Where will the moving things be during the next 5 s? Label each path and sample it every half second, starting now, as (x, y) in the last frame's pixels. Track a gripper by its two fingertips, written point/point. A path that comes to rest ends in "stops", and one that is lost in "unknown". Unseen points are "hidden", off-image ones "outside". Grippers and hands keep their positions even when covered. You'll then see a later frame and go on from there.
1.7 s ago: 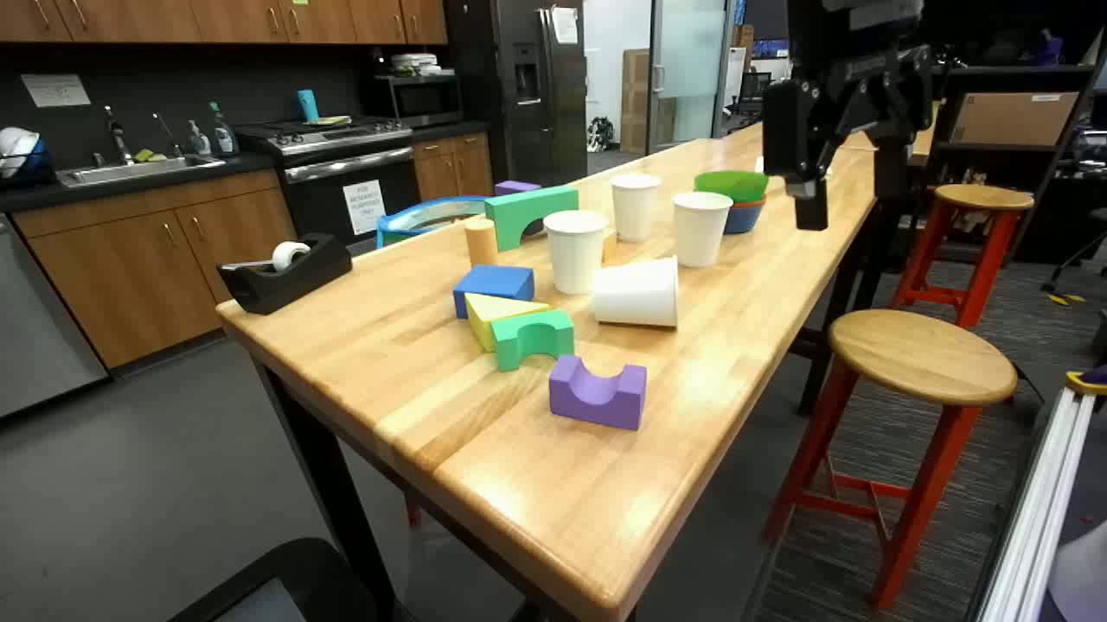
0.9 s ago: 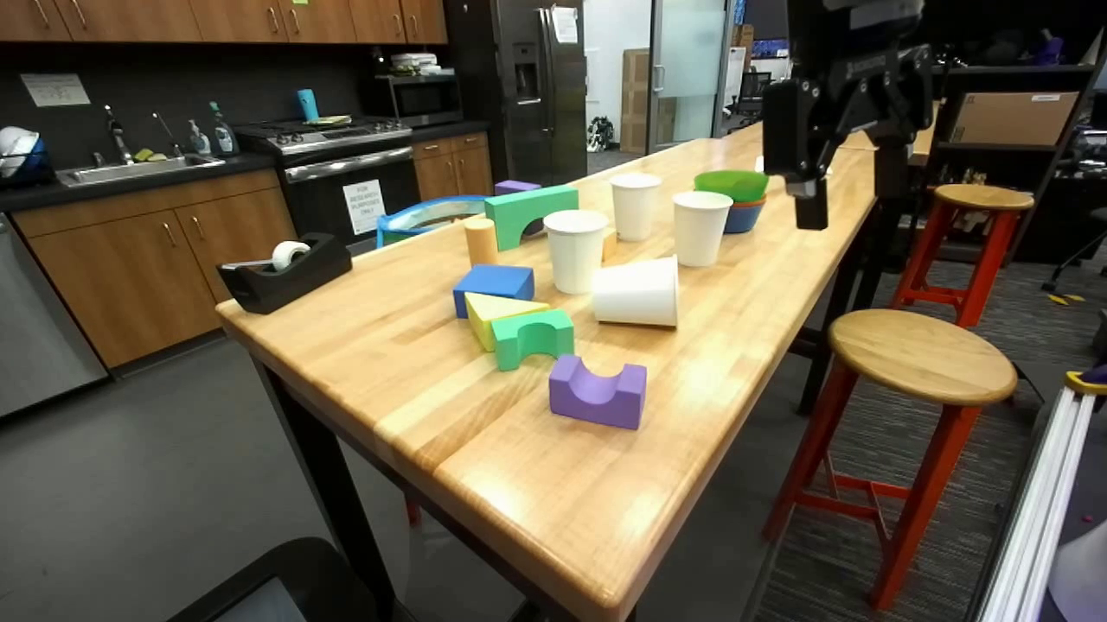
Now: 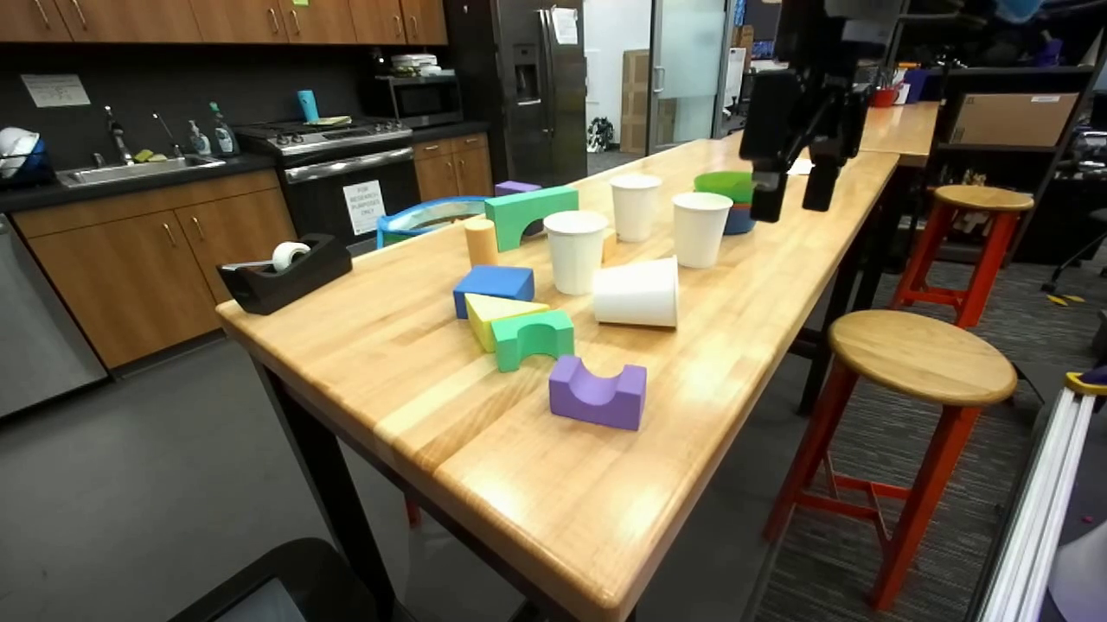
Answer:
gripper: (810, 213)/(765, 223) (800, 213)/(780, 211) (797, 214)/(776, 210) (724, 216)/(692, 189) (688, 240)/(655, 201) (683, 259)/(652, 217) (692, 275)/(663, 234) (692, 291)/(663, 253) (682, 294)/(653, 256) (666, 294)/(640, 258) (642, 298)/(631, 284)

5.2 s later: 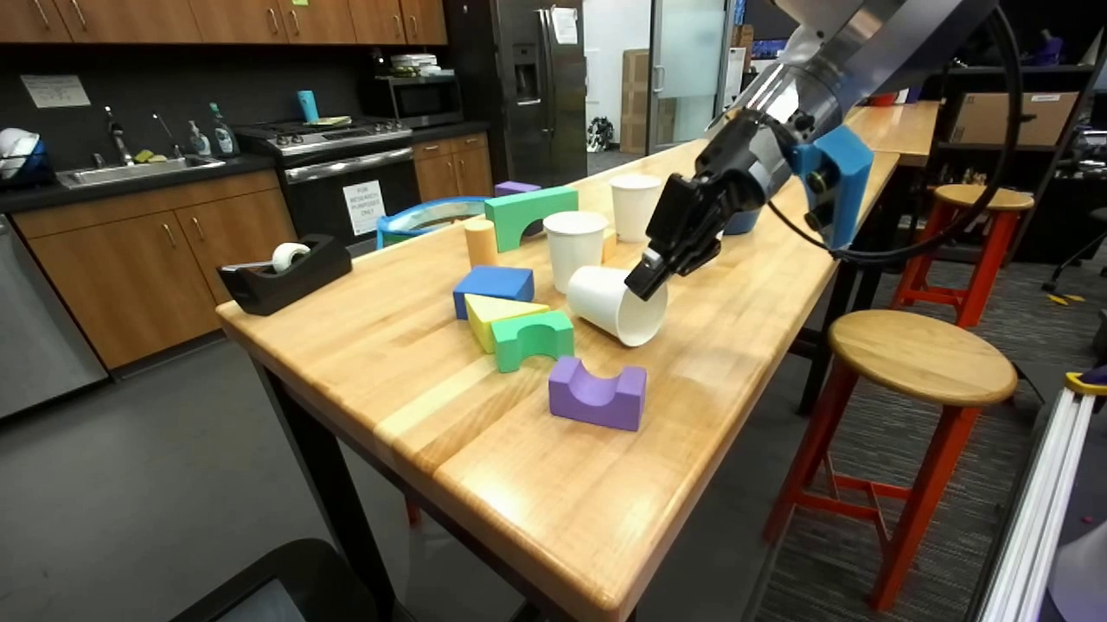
white paper cup: (617, 304) (611, 307) (610, 305) (608, 302) (600, 301) (595, 289) (586, 290) (585, 287) (594, 278) (610, 274) (681, 229)
gripper: (635, 298)/(630, 292) (629, 307)/(625, 303) (640, 311)/(621, 295) (637, 303)/(609, 279) (621, 300)/(589, 278) (617, 275)/(581, 249) (604, 279)/(583, 265) (586, 281)/(585, 280) (592, 272)/(591, 272) (594, 260)/(592, 261) (670, 227)/(669, 227)

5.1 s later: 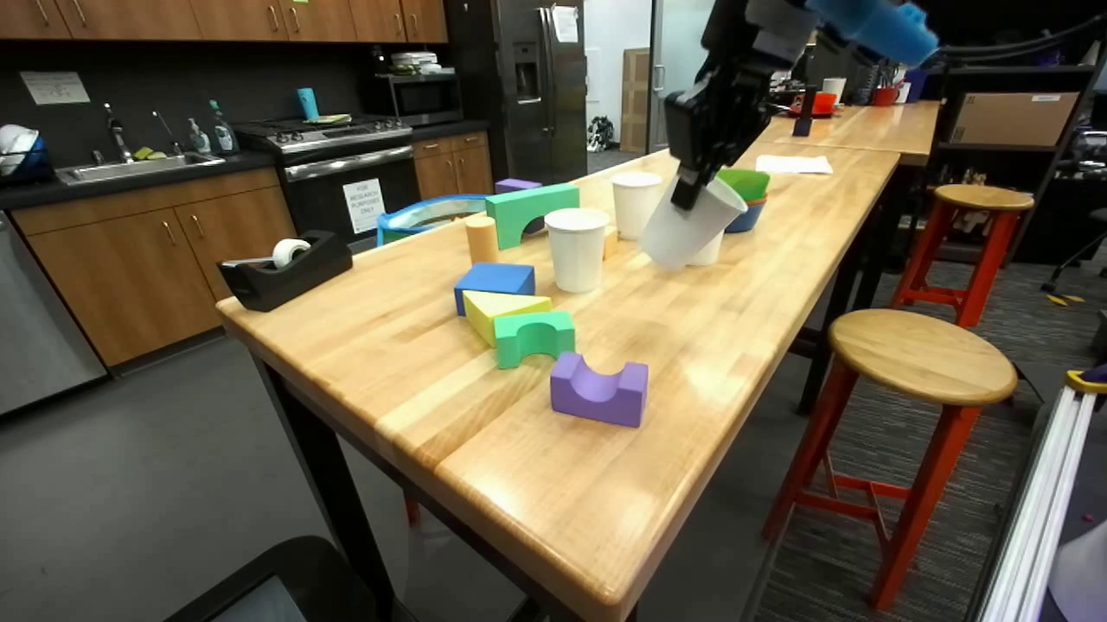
white paper cup: (692, 221) (744, 133) (744, 83) (747, 93) (736, 109) (738, 111) (743, 127) (742, 143) (732, 149) (729, 155) (730, 167)
gripper: (680, 214)/(678, 214) (736, 119)/(734, 119) (732, 71)/(729, 70) (736, 75)/(734, 75) (717, 107)/(715, 107) (724, 90)/(722, 90) (729, 111)/(727, 110) (727, 128)/(725, 127) (718, 136)/(716, 135) (719, 138)/(718, 137) (721, 151)/(720, 151)

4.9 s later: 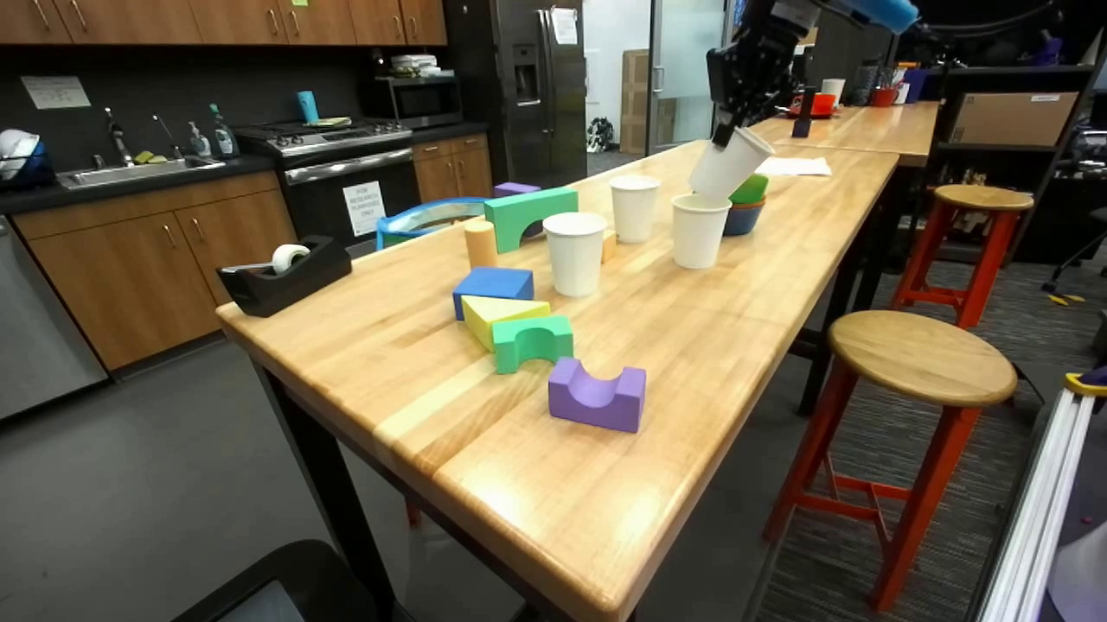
white paper cup: (730, 166) (728, 171) (717, 192) (708, 212) (706, 223) stops
gripper: (721, 148)/(719, 148) (721, 155)/(719, 154) (720, 157)/(717, 156) (733, 161)/(704, 154) (736, 154)/(691, 143) (718, 168)/(684, 163) (730, 205)/(706, 215) (693, 160)/(663, 175) (665, 123)/(625, 146) (637, 142)/(593, 171) (617, 159)/(572, 184)

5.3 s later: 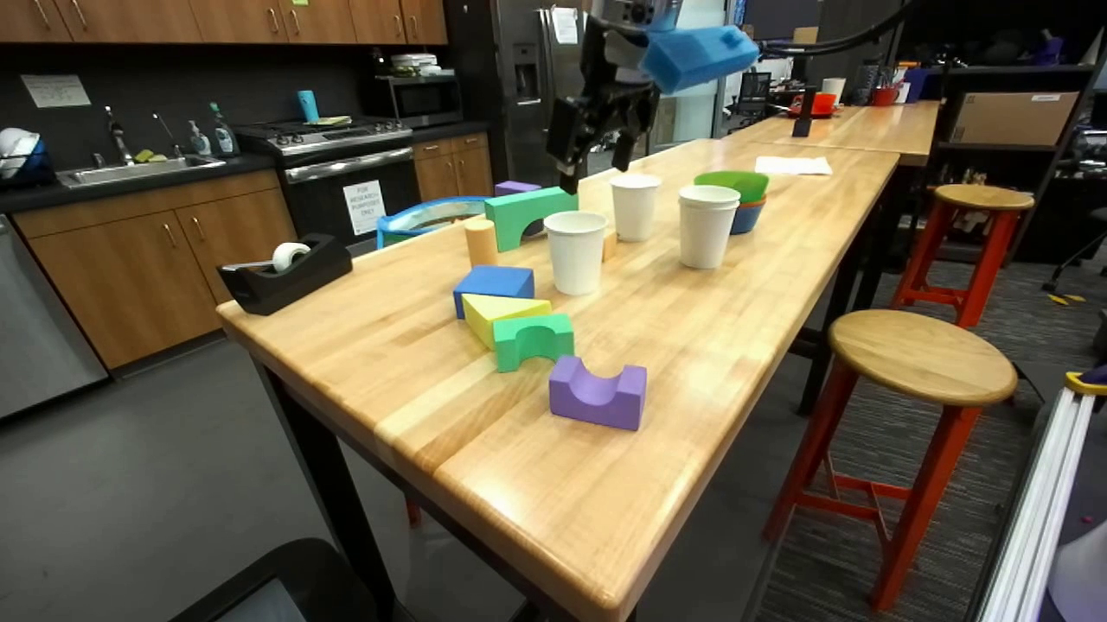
white paper cup: (576, 251) (576, 251) (576, 251) (576, 251) (576, 251) (576, 249) (579, 241) (585, 201) (615, 104) (668, 74) (705, 100)
gripper: (616, 171)/(569, 192) (629, 189)/(582, 205) (631, 206)/(584, 223) (628, 209)/(582, 226) (619, 213)/(578, 227) (604, 223)/(585, 230) (593, 225)/(591, 225) (600, 181)/(598, 182) (633, 68)/(631, 68) (690, 45)/(688, 45) (725, 81)/(724, 81)

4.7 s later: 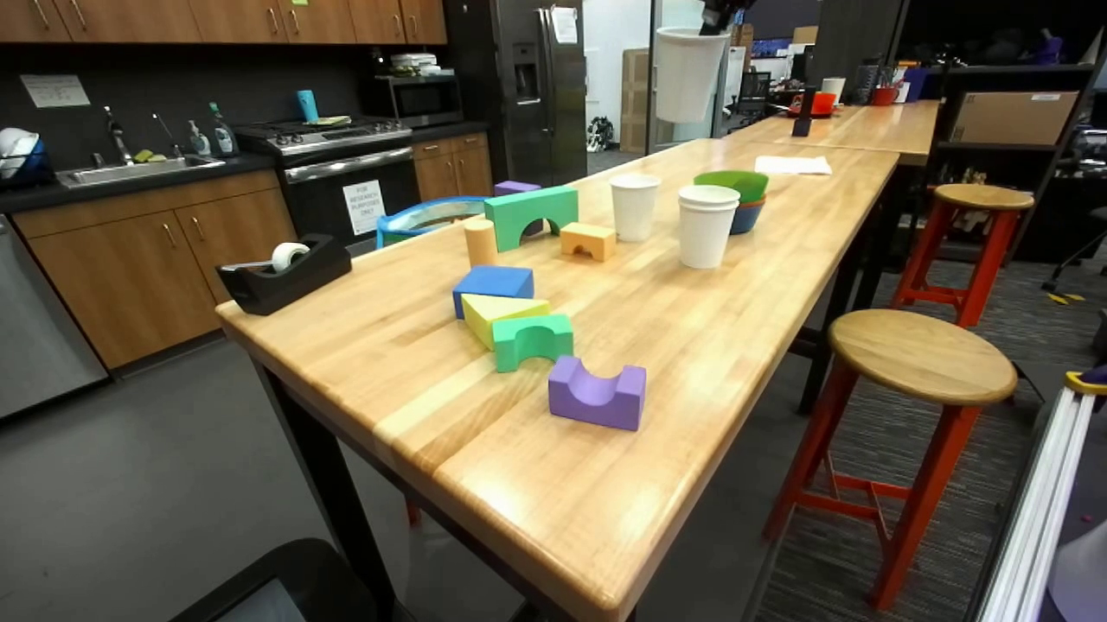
white paper cup: (688, 73) (713, 113) (724, 136) (720, 154) (718, 159) (717, 164) (716, 166) (715, 161) (716, 157) (720, 162) (714, 196)
gripper: (707, 52)/(705, 52) (731, 95)/(730, 95) (749, 119)/(748, 119) (736, 137)/(735, 137) (735, 141)/(733, 141) (736, 143)/(734, 143) (735, 148)/(733, 147) (733, 142)/(732, 142) (734, 139)/(732, 139) (738, 142)/(737, 142) (737, 149)/(735, 149)

